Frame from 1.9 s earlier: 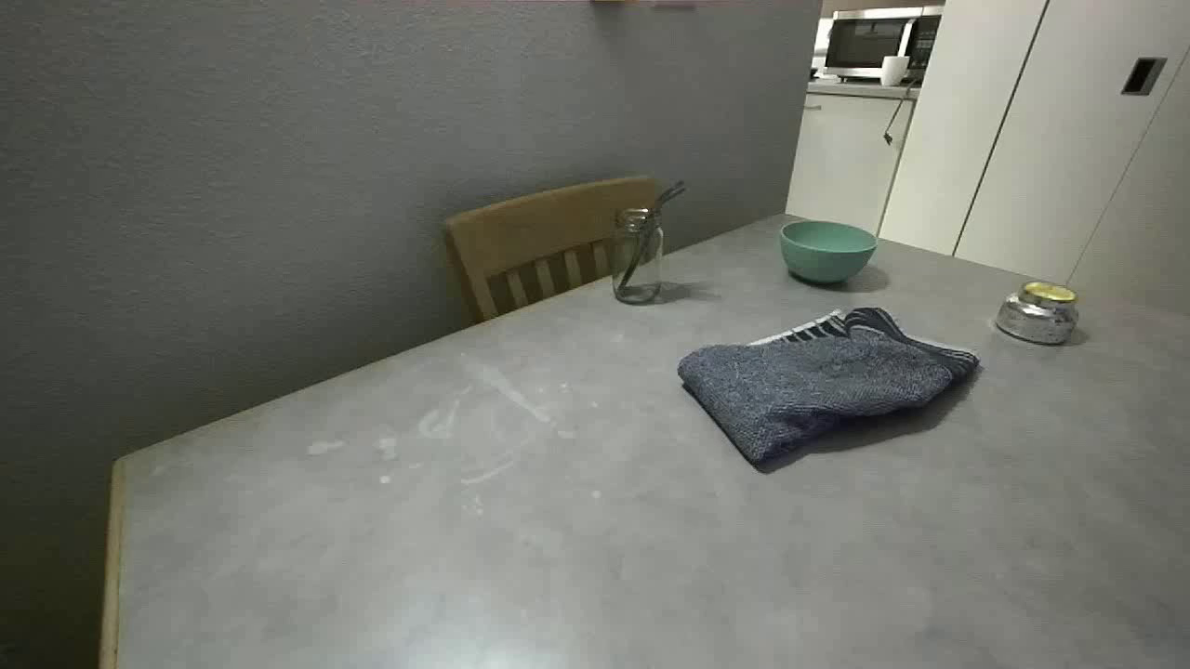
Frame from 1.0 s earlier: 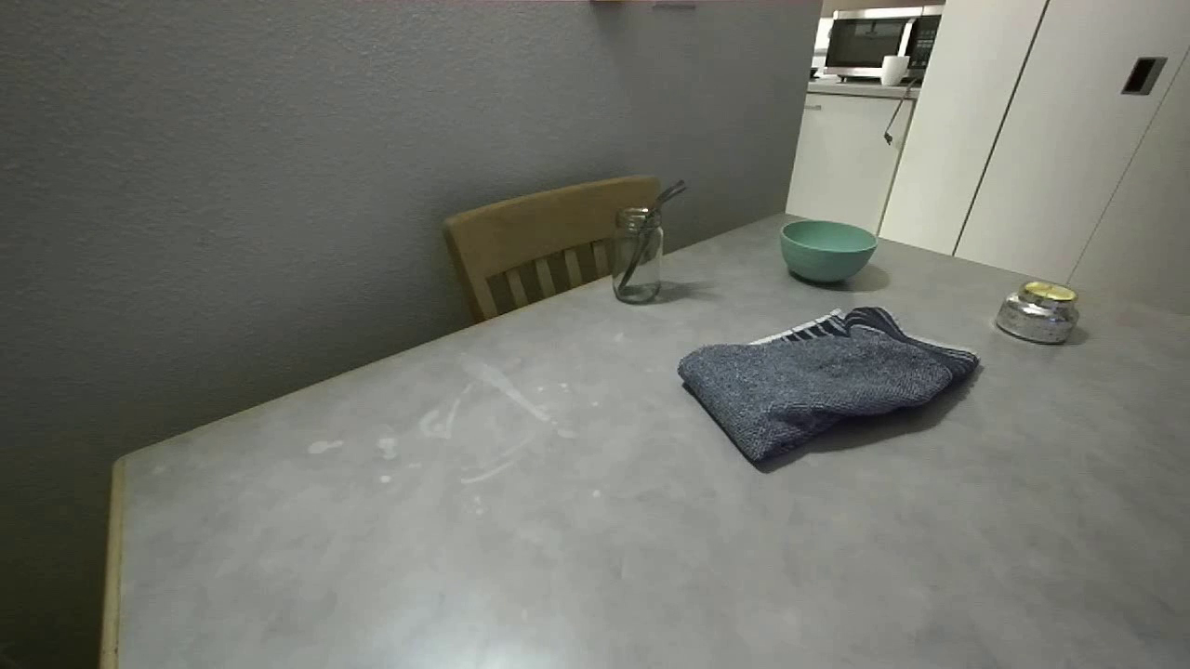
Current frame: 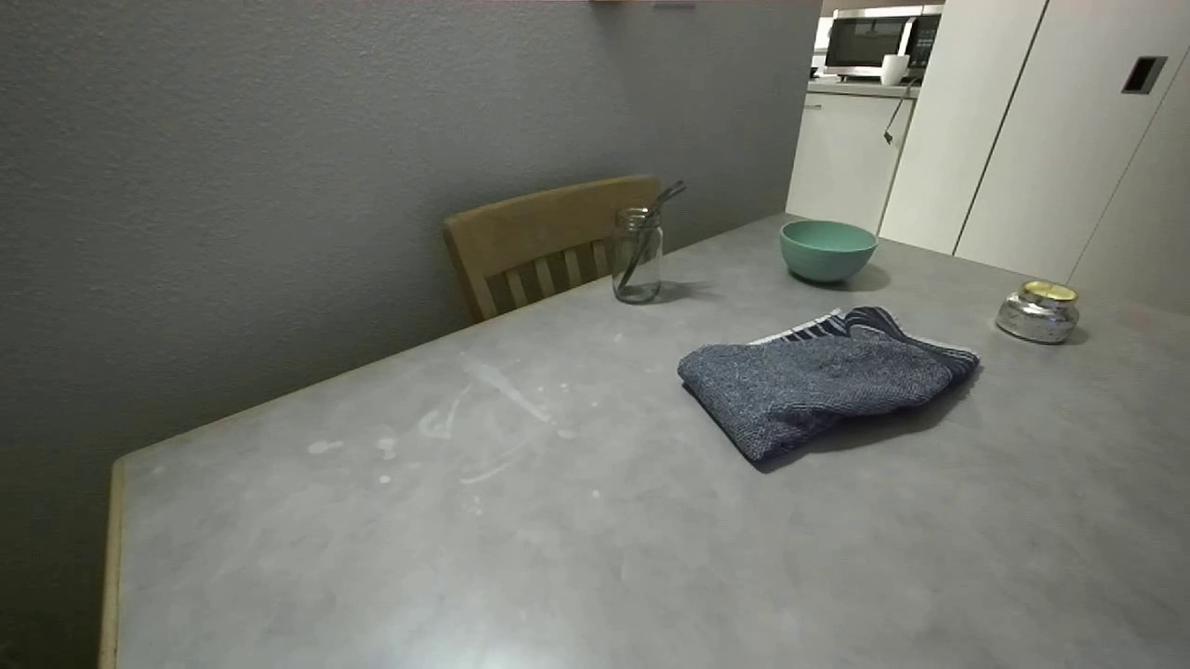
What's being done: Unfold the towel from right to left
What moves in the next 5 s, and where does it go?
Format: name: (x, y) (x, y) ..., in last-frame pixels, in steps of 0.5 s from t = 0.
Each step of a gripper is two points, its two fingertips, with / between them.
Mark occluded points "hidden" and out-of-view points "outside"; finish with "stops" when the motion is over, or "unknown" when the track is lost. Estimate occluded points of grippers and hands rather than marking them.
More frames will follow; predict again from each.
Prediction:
gripper: outside outside outside/(1181, 183) (1157, 228)/(1126, 226) (1091, 217)/(1060, 216) (1025, 236)/(984, 229) (985, 267)/(948, 259) (984, 277)/(949, 273) (994, 292)/(968, 292) (989, 294)/(967, 294) (975, 311)/(973, 319)

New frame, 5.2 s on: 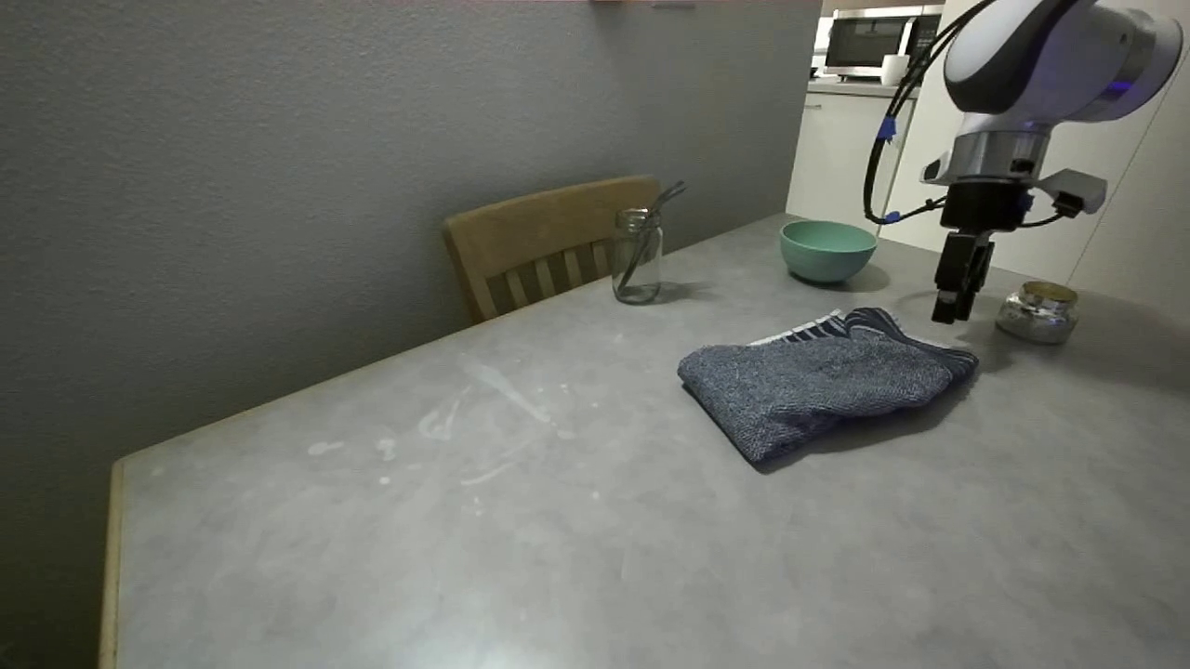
blue striped towel: (822, 379) (822, 379) (822, 379) (822, 379) (822, 379) (822, 379) (827, 371) (807, 369) (779, 376) (735, 394) (689, 413)
gripper: (958, 318)/(946, 323) (939, 330)/(904, 324) (938, 340)/(900, 327) (936, 345)/(908, 331) (928, 351)/(915, 345) (922, 354)/(921, 353) (914, 314)/(913, 314) (816, 287)/(815, 287) (667, 307)/(665, 307) (568, 321)/(566, 321) (515, 360)/(512, 360)

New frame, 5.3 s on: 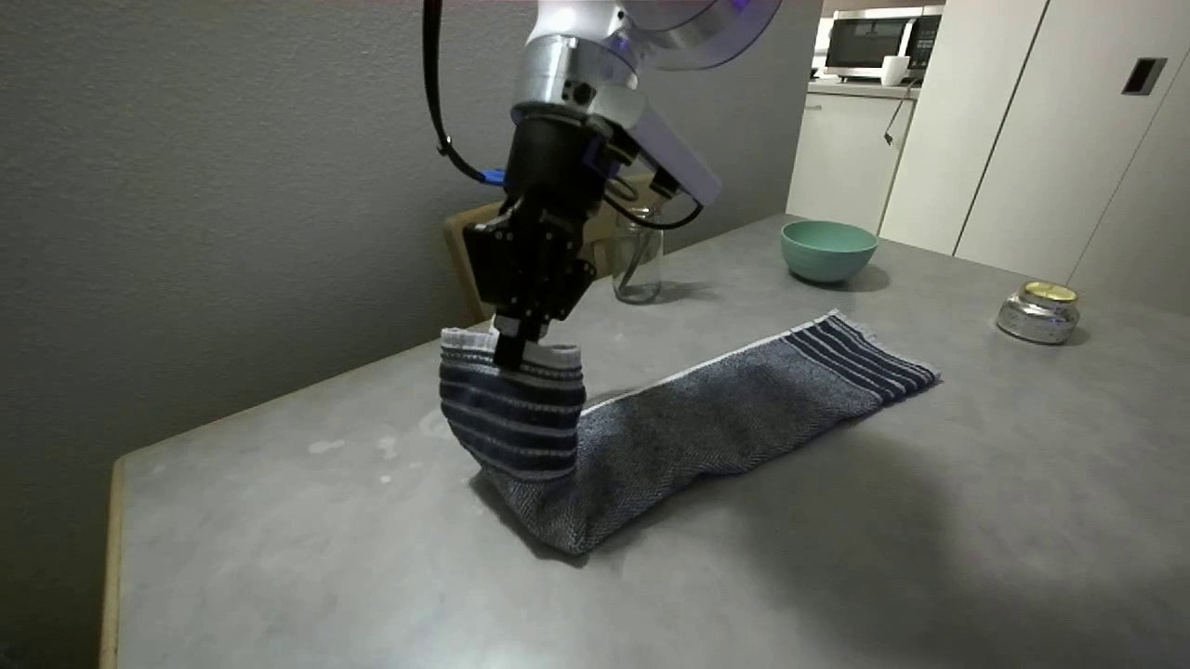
gripper: (516, 366)/(509, 366) (582, 363)/(543, 356) (646, 324)/(605, 307) (682, 336)/(655, 314) (641, 367)/(608, 342) (571, 440)/(525, 433) (560, 434)/(511, 446) (572, 423)/(529, 442) (564, 405)/(521, 420) (564, 405)/(522, 421) (516, 405)/(468, 425)

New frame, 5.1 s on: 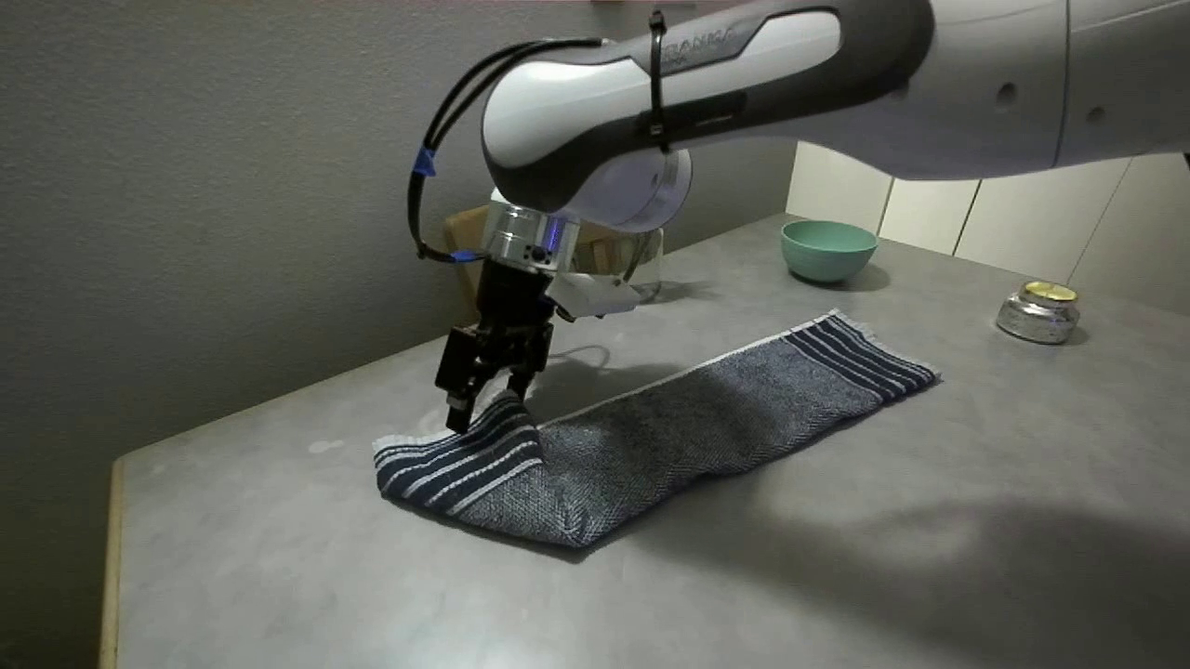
blue striped towel: (649, 435) (649, 435) (645, 442) (642, 445) (642, 447) (641, 471) (640, 502) (639, 509) (636, 519) stops
gripper: (511, 408)/(463, 429) (493, 414)/(454, 430) (484, 425)/(470, 430) (471, 423)/(470, 424) (388, 453)/(387, 453) (372, 528)/(371, 528) (445, 629)/(401, 627) (449, 608)/(358, 569) (372, 492)/(263, 418) (438, 438)/(359, 402) (504, 353)/(436, 347)

